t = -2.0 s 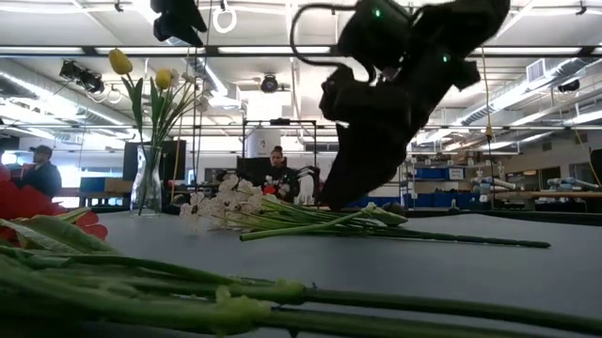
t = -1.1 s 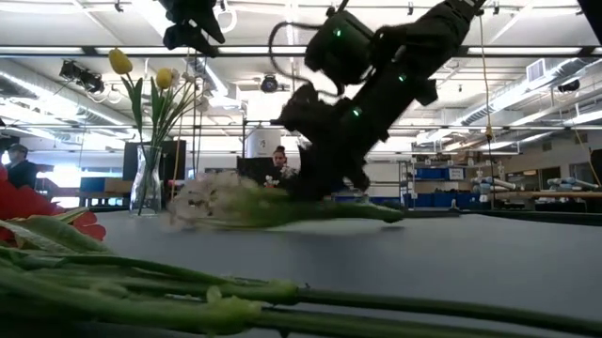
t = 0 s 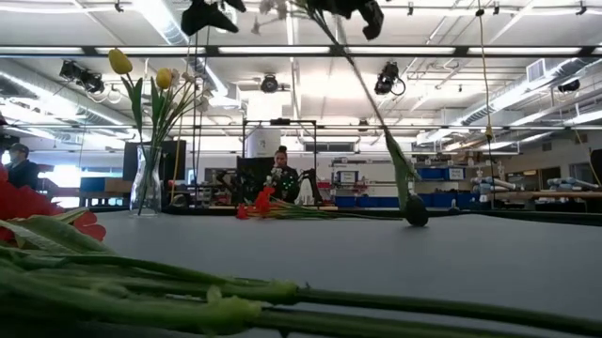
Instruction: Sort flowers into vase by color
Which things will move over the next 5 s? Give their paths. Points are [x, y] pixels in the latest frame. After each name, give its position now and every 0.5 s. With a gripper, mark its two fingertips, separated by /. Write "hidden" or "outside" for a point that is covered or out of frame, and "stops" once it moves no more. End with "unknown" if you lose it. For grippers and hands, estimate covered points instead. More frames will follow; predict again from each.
white flower bunch: [293, 9] [323, 19] [325, 20] [325, 18] [297, 26] [238, 44] [192, 56] [162, 64] [155, 81] [157, 104] [161, 125]
dark purple tulip: [386, 131] [337, 225] [329, 228] stops
robot's left gripper: [237, 31]/[244, 11] outside outside outside [298, 5]/[298, 5] [246, 64]/[247, 64] [179, 67]/[179, 67] [157, 77]/[157, 77] [155, 84]/[157, 84] [152, 94]/[160, 94] [144, 86]/[164, 81]
robot's right gripper: [305, 4]/[306, 5] outside outside outside outside outside/[319, 2] [317, 3]/[321, 15] [318, 4]/[321, 16] stops

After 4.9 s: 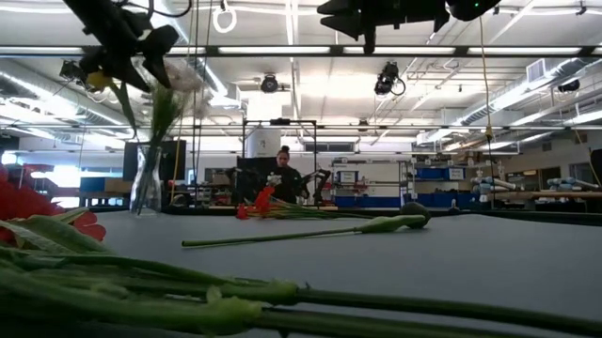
tall yellow tulip: [128, 124] [126, 119] [126, 125] [127, 119] [128, 120] [129, 122] [132, 124] [134, 126] [136, 125] [137, 126] [143, 127]
robot's left gripper: [149, 91]/[169, 86] [151, 80]/[171, 74] [149, 95]/[176, 81] [151, 81]/[176, 67] [146, 83]/[177, 68] [150, 94]/[182, 82] [155, 97]/[187, 83] [160, 102]/[191, 88] [166, 100]/[198, 84] [171, 100]/[201, 83] [184, 92]/[213, 74]
robot's right gripper: [316, 10]/[319, 21] [312, 10]/[315, 21] [313, 62]/[317, 76] [216, 47]/[219, 70] [148, 49]/[152, 77] [143, 74]/[144, 100] [145, 67]/[145, 90] [136, 66]/[145, 85] [139, 74]/[152, 86] [136, 73]/[142, 79] [137, 83]/[137, 84]

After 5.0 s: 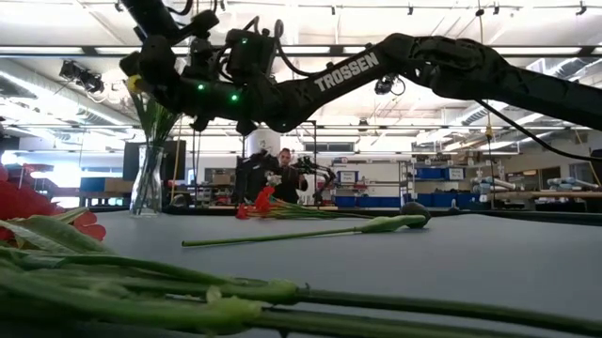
red flower bunch: [301, 207] [301, 207] [301, 207] [301, 207] [301, 207] [301, 207] [301, 207] [299, 194] [295, 161] [291, 127] [292, 68]
robot's left gripper: [184, 92]/[213, 74] [185, 90]/[217, 69] [173, 62]/[200, 35] [166, 34]/[186, 7] [146, 2]/outside [147, 2]/outside [155, 17]/outside [184, 52]/[205, 21] [182, 63]/[205, 33] [165, 73]/[191, 48] [203, 50]/[225, 16]
robot's right gripper: [137, 83]/[137, 84] [130, 91]/[130, 91] [143, 69]/[146, 76] [155, 65]/[159, 92] [145, 93]/[152, 118] [195, 123]/[205, 139] [299, 185]/[306, 186] [330, 219]/[335, 219] [332, 221]/[333, 221] [312, 148]/[312, 148] [312, 76]/[312, 77]

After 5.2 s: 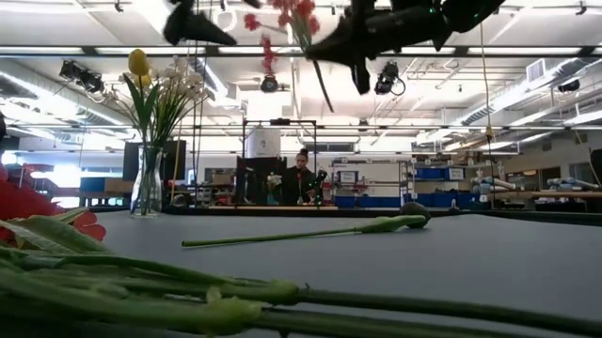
red flower bunch: [293, 38] [293, 23] [299, 27] [274, 31] hidden hidden hidden hidden hidden hidden hidden
robot's left gripper: [238, 44]/[261, 8] [276, 32]/outside [302, 11]/outside outside outside outside outside outside outside outside outside
robot's right gripper: [304, 55]/[304, 56] [294, 26]/[295, 27] [293, 15]/[293, 18] outside outside stops

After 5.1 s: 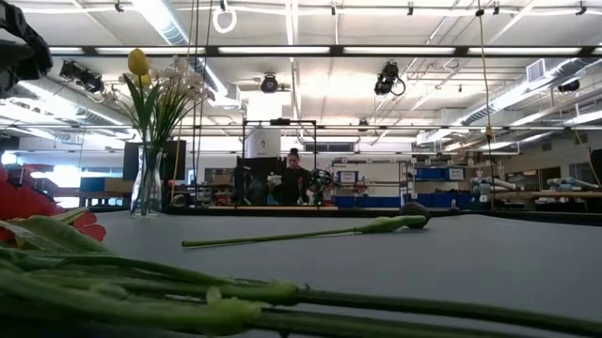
robot's left gripper: outside outside outside outside outside outside outside outside outside outside [296, 137]/[318, 98]

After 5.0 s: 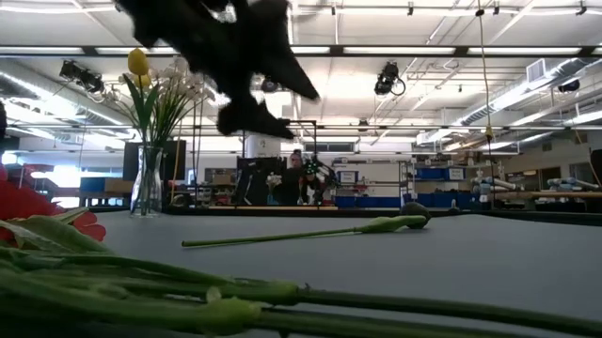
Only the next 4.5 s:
dark purple tulip: [329, 229] [329, 229] [330, 228] [327, 228] [321, 225] [307, 172] hidden hidden hidden hidden
robot's left gripper: [296, 137]/[318, 98] [338, 212]/[374, 197] [336, 233]/[365, 228] [342, 232]/[372, 225] [332, 241]/[344, 244] [317, 183]/[317, 183] [251, 10]/[251, 10] outside outside outside

